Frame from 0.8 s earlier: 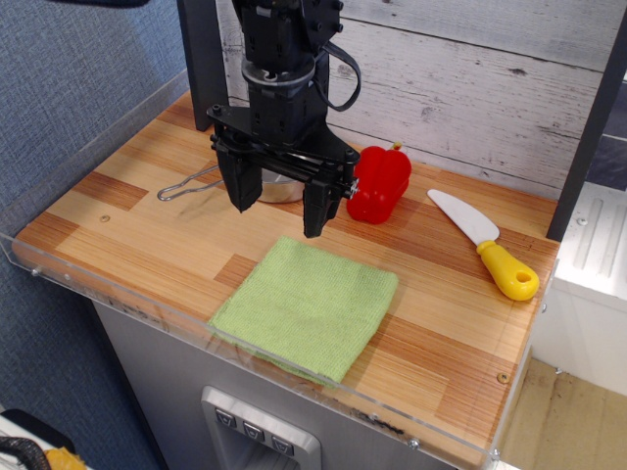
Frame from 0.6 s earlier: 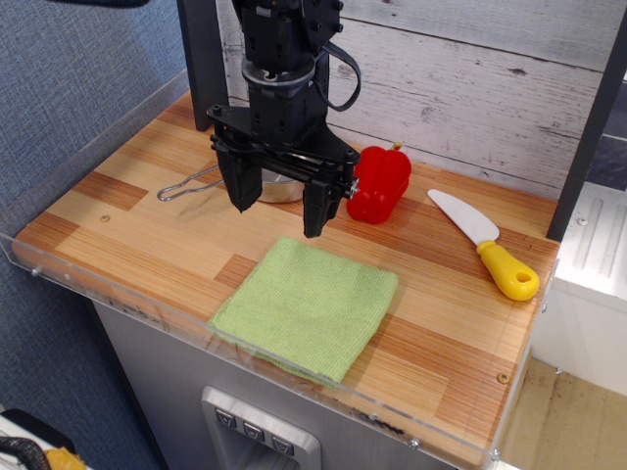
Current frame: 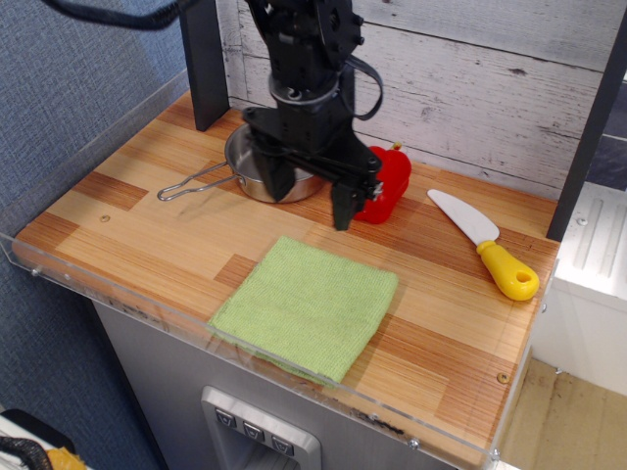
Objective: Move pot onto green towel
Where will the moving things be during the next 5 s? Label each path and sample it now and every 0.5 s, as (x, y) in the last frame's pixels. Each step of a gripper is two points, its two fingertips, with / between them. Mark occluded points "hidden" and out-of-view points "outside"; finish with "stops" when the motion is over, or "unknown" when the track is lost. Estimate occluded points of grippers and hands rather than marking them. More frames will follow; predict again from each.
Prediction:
small steel pot: (272, 164) (270, 159) (239, 150) (223, 146) (223, 146) (223, 146) (222, 149) (219, 157) (216, 165) (248, 172) (275, 237)
red bell pepper: (378, 183) (380, 177) (386, 166) (389, 161) (389, 161) (389, 161) (389, 161) (389, 161) (389, 161) (389, 161) hidden
black robot gripper: (279, 199)/(341, 228) (296, 183)/(351, 203) (288, 174)/(341, 188) (287, 168)/(341, 180) (265, 154)/(319, 164) (238, 144)/(292, 152) (232, 160)/(278, 166) (248, 167)/(275, 171) (265, 173)/(272, 176) (305, 182)/(315, 185) (336, 258)/(346, 262)

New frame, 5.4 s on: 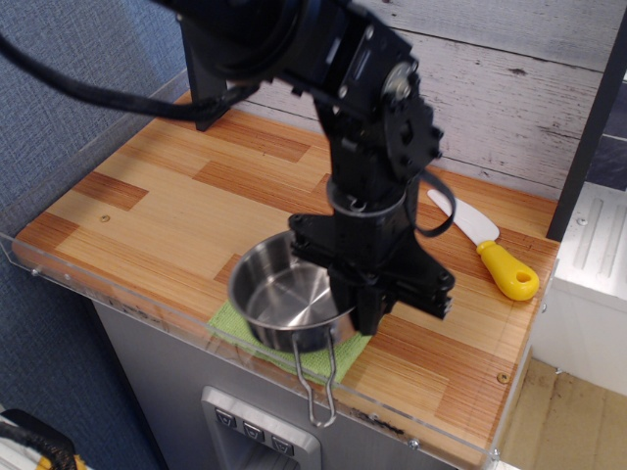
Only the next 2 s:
small steel pot: (295, 297) (252, 289) (263, 271) (294, 231) (328, 233)
green towel: (306, 308) (308, 310) (320, 317) (325, 320) (325, 320)
black robot gripper: (357, 328)/(368, 333) (312, 316)/(323, 321) (326, 292)/(336, 297) (360, 254)/(370, 258) (392, 263)/(404, 268)

